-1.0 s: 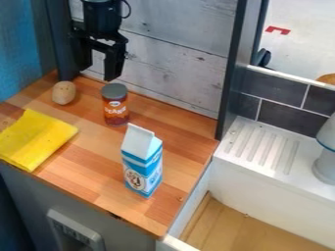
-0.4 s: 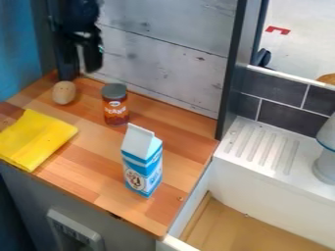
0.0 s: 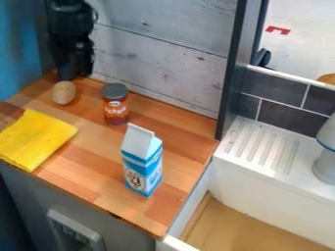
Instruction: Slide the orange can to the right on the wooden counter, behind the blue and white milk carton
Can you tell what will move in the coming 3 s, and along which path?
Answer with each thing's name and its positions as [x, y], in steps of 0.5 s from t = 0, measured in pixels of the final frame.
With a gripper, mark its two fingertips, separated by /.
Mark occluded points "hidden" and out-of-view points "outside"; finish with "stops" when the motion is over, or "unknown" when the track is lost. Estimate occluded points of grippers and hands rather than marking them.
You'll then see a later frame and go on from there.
orange can: [115, 105] [129, 107] [143, 109] [150, 110] [153, 110] stops
black robot gripper: [62, 69]/[84, 76] [80, 85]/[101, 93] [97, 102]/[117, 110] [101, 102]/[121, 111] [95, 91]/[116, 102] [80, 81]/[101, 93] [24, 75]/[45, 88]

